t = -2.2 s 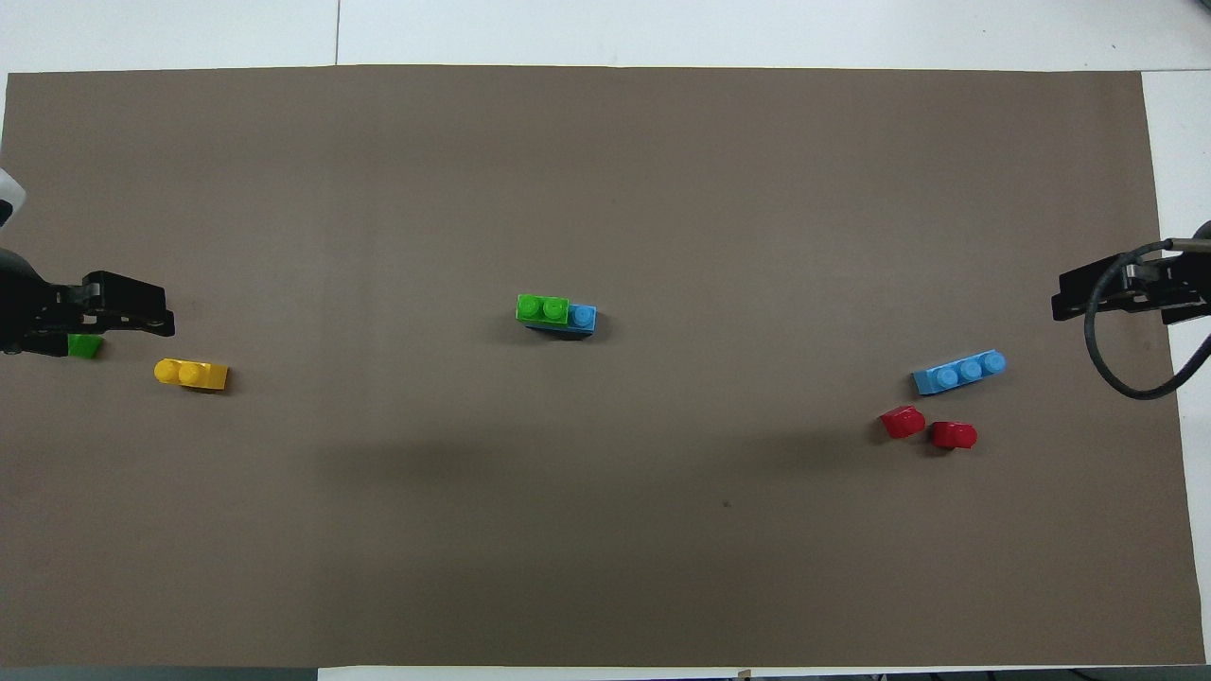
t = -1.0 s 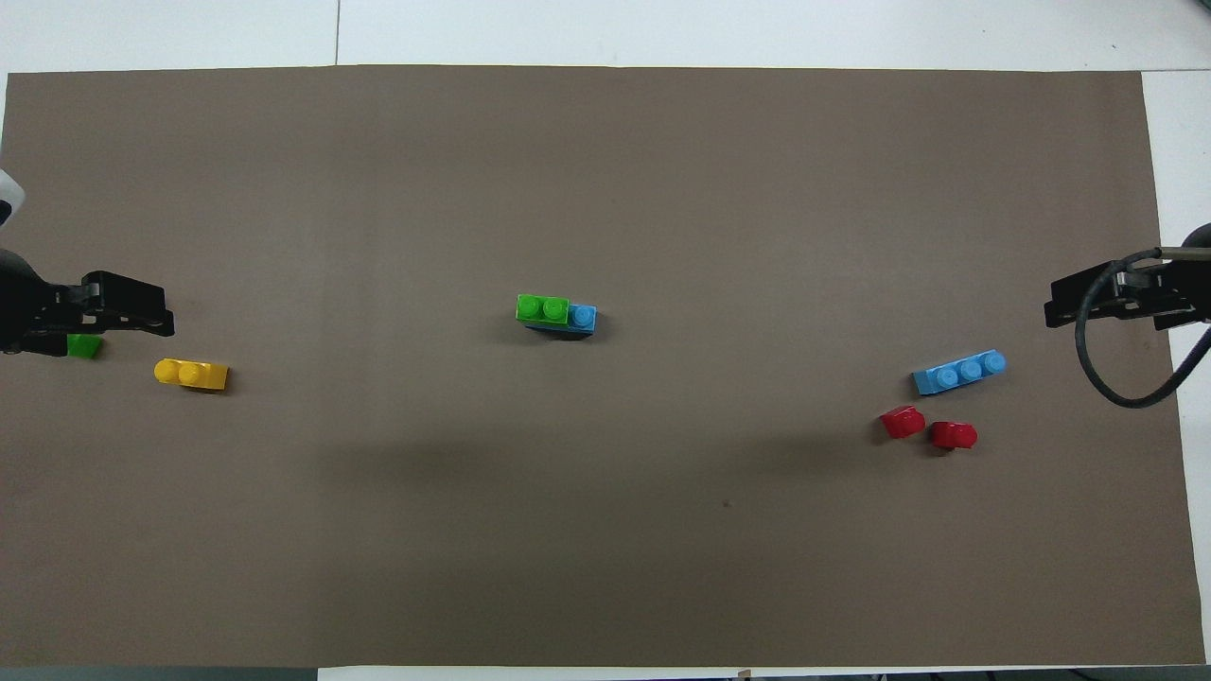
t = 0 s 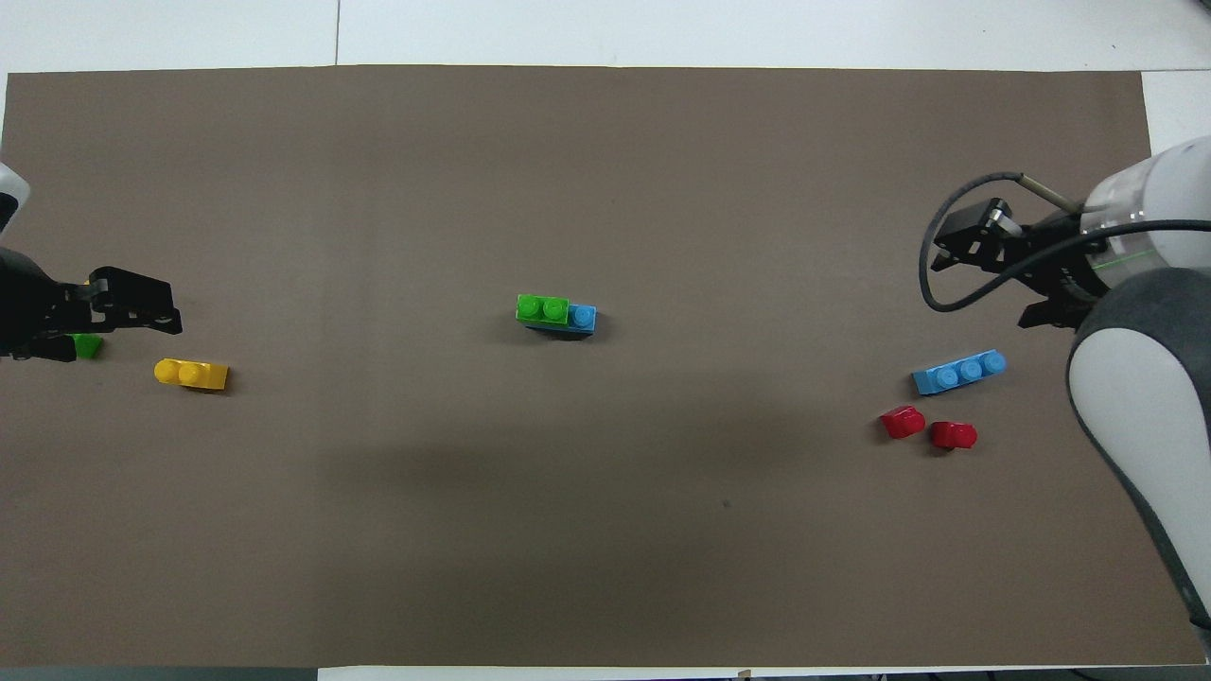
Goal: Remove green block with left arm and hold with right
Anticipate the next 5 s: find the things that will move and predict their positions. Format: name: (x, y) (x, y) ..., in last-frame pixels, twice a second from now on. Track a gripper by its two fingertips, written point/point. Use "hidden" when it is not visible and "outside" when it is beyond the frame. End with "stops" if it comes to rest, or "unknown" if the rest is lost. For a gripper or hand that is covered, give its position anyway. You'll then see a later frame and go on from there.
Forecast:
robot's left gripper: (180, 320)/(81, 350) (297, 319)/(221, 386) (378, 304)/(344, 390) (456, 279)/(449, 359) (481, 264)/(481, 340) (513, 262)/(516, 333) (507, 262)/(514, 331) (519, 266)/(525, 334) stops
robot's right gripper: (989, 317)/(916, 258) (894, 307)/(860, 225) (815, 324)/(790, 248) (768, 336)/(747, 261) (698, 339)/(691, 265) (657, 348)/(656, 277) (634, 352)/(636, 283) (618, 354)/(622, 286) (606, 356)/(612, 290) (598, 362)/(603, 297) (590, 363)/(594, 299)

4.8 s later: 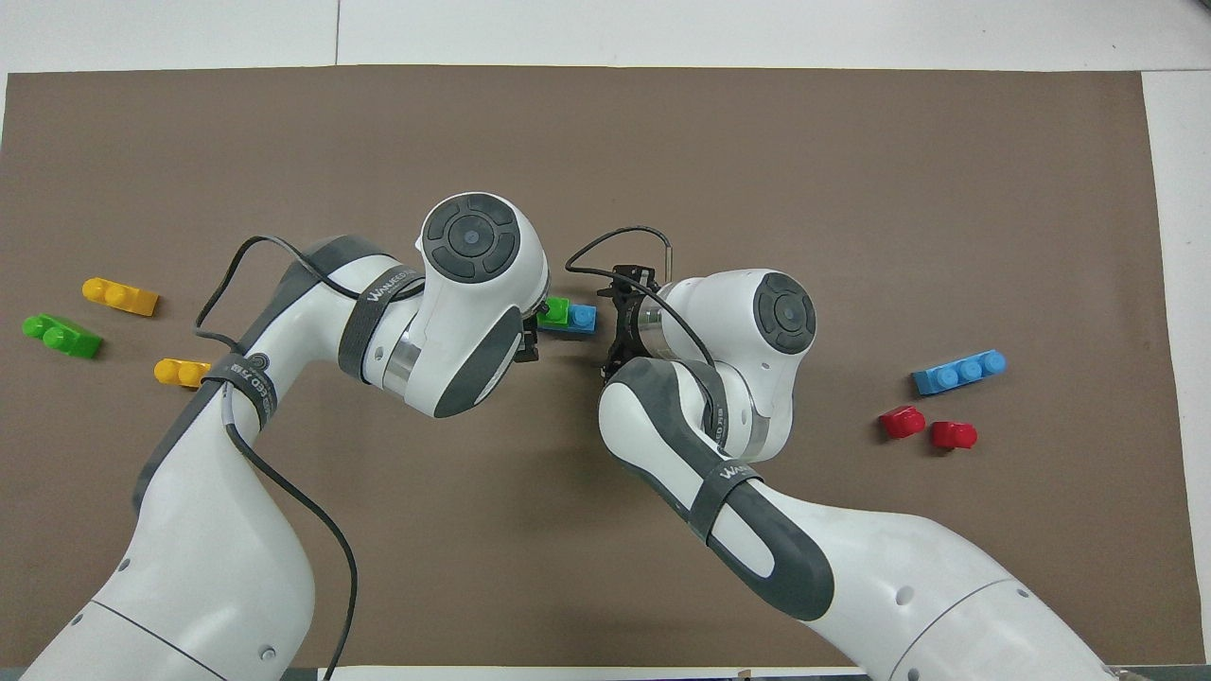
green block: (543, 308) (543, 308) (543, 323) (543, 318) (548, 307) (538, 287) (479, 261) (388, 256) (324, 260) (262, 272) (231, 280)
long blue block: (560, 318) (560, 318) (560, 327) (560, 324) (566, 314) (566, 312) (568, 305) (590, 282) (669, 252) (800, 254) (895, 307)
robot's left gripper: (519, 266)/(526, 333) (519, 265)/(526, 333) (519, 265)/(526, 332) (520, 272)/(525, 328) (526, 293)/(528, 319) (514, 271)/(516, 298) (460, 249)/(464, 278) (359, 239)/(357, 267) (276, 244)/(271, 272) (227, 256)/(219, 281) (218, 257)/(209, 281)
robot's right gripper: (599, 360)/(604, 297) (583, 364)/(589, 300) (580, 339)/(582, 316) (581, 338)/(583, 314) (586, 330)/(589, 306) (586, 327)/(588, 304) (585, 327)/(588, 304) (606, 296)/(609, 271) (744, 264)/(742, 237) (873, 292)/(866, 266) (911, 318)/(904, 293)

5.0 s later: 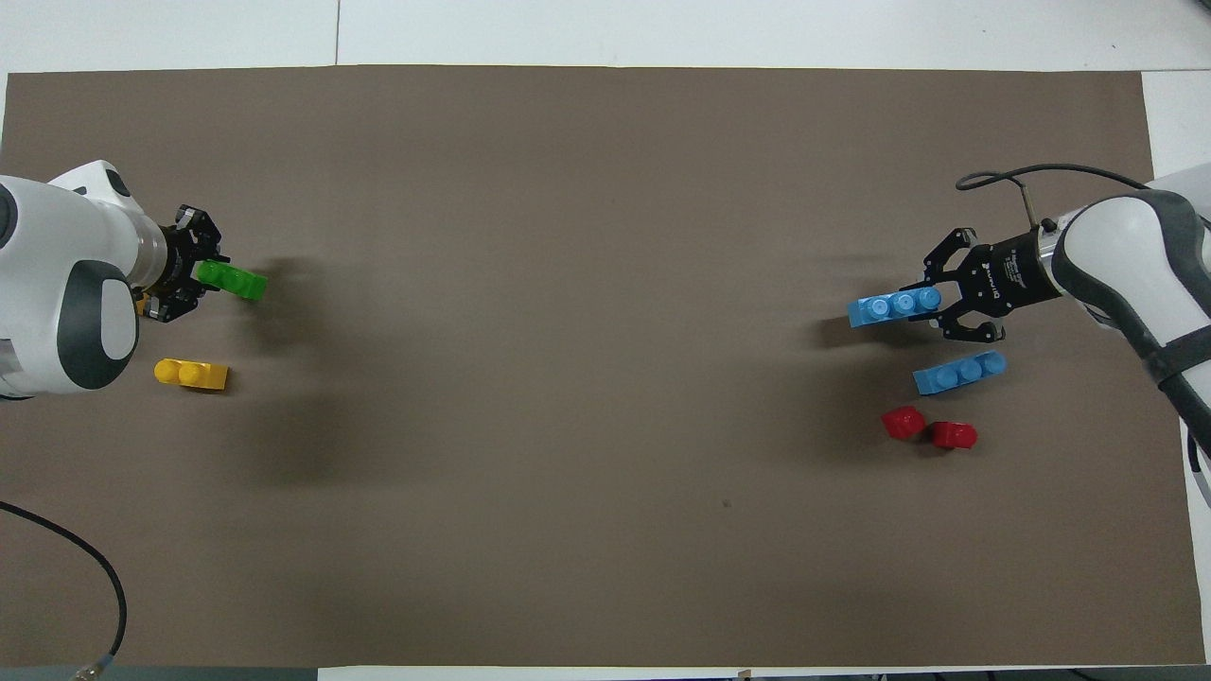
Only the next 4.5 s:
robot's left gripper: (219, 257)/(210, 281) (220, 259)/(211, 282) (217, 258)/(206, 284) (218, 237)/(188, 296) (199, 227)/(147, 278) (190, 247)/(113, 277) (197, 276)/(106, 296) (167, 328)/(65, 344) (163, 324)/(61, 341) (152, 325)/(46, 337)
robot's right gripper: (910, 317)/(903, 293) (912, 325)/(907, 301) (904, 329)/(899, 306) (900, 331)/(893, 303) (909, 324)/(895, 271) (980, 299)/(946, 231) (1051, 289)/(978, 235) (1115, 304)/(1014, 283) (1139, 307)/(1035, 298) (1156, 306)/(1049, 298)

